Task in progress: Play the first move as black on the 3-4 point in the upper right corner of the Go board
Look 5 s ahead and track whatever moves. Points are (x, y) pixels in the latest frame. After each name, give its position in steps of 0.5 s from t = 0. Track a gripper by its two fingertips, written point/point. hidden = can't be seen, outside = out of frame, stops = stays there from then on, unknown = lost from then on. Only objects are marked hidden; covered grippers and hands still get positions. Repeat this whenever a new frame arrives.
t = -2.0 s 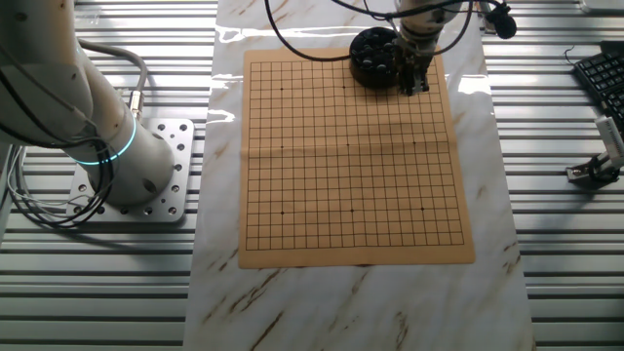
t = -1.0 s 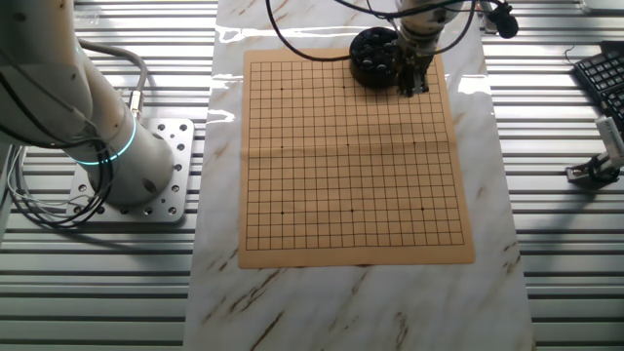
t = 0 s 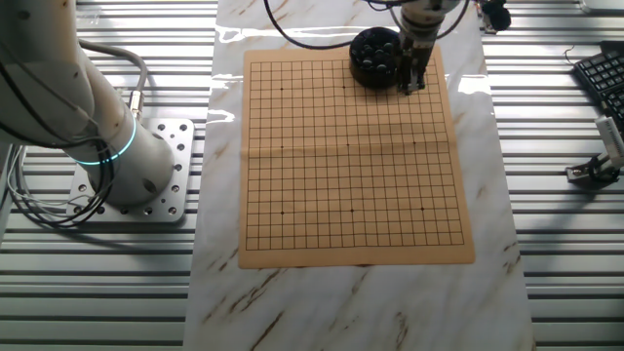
black Go stone: (404, 89) (403, 88) (403, 89) (408, 98) (415, 110) (418, 118) (421, 122) stops
gripper: (402, 96)/(402, 97) (401, 96)/(402, 97) (402, 96)/(402, 97) (408, 104)/(408, 106) (417, 118)/(417, 120) (422, 128)/(422, 130) stops

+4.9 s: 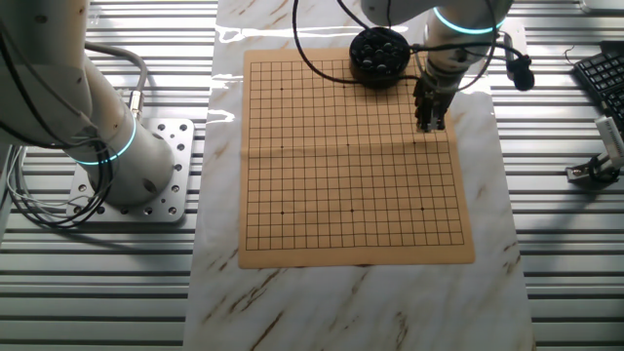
black Go stone: (422, 126) (422, 126) (423, 128) (427, 138) (432, 144) (437, 145) stops
gripper: (422, 130)/(422, 132) (422, 130)/(422, 131) (423, 131)/(423, 132) (426, 142)/(426, 143) (432, 149)/(432, 150) (438, 149)/(438, 151) (442, 146)/(442, 147) stops

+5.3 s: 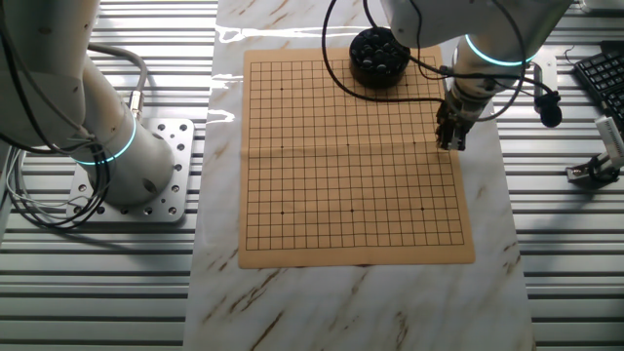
black Go stone: (442, 143) (442, 143) (442, 144) (441, 150) (441, 159) (440, 166) (440, 172) (442, 177) (445, 183) (445, 187) (444, 191)
gripper: (442, 146)/(442, 147) (442, 146)/(442, 147) (442, 146)/(442, 147) (442, 151)/(441, 152) (441, 160)/(441, 162) (439, 167)/(439, 168) (440, 171)/(440, 173) (442, 177)/(442, 178) (445, 183)/(445, 184) (446, 186)/(446, 188) (443, 190)/(443, 192)

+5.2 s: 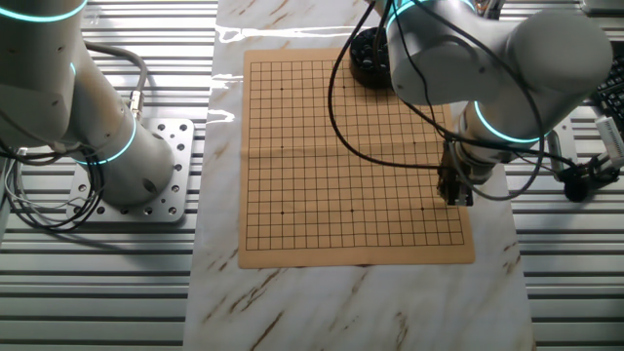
black Go stone: (444, 193) (444, 197) (444, 200) (441, 202) (439, 205) stops
gripper: (443, 191)/(443, 193) (443, 196)/(443, 197) (443, 198)/(443, 199) (441, 199)/(441, 201) (437, 202)/(438, 204) stops

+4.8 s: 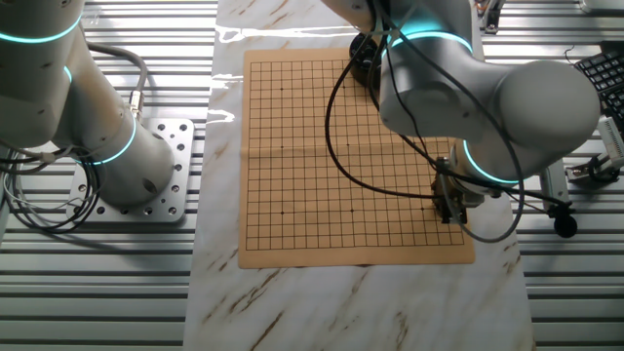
gripper: (438, 204)/(438, 205) (438, 204)/(438, 205) (437, 204)/(437, 205) (437, 204)/(437, 206) (437, 204)/(438, 206) (437, 200)/(438, 210) (436, 201)/(437, 210) (434, 197)/(437, 216) (434, 197)/(438, 216) (434, 191)/(439, 220) (440, 187)/(444, 209)

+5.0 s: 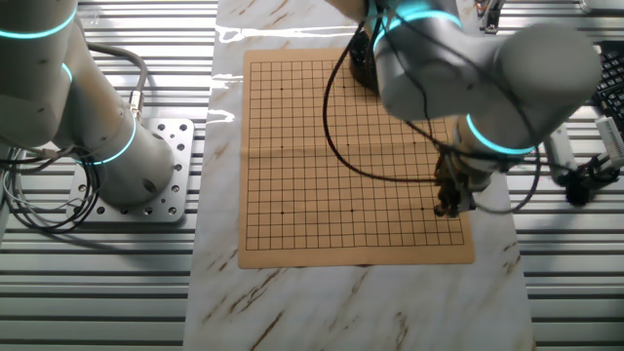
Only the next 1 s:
gripper: (440, 187)/(444, 209) (447, 179)/(451, 199) (445, 174)/(453, 202)

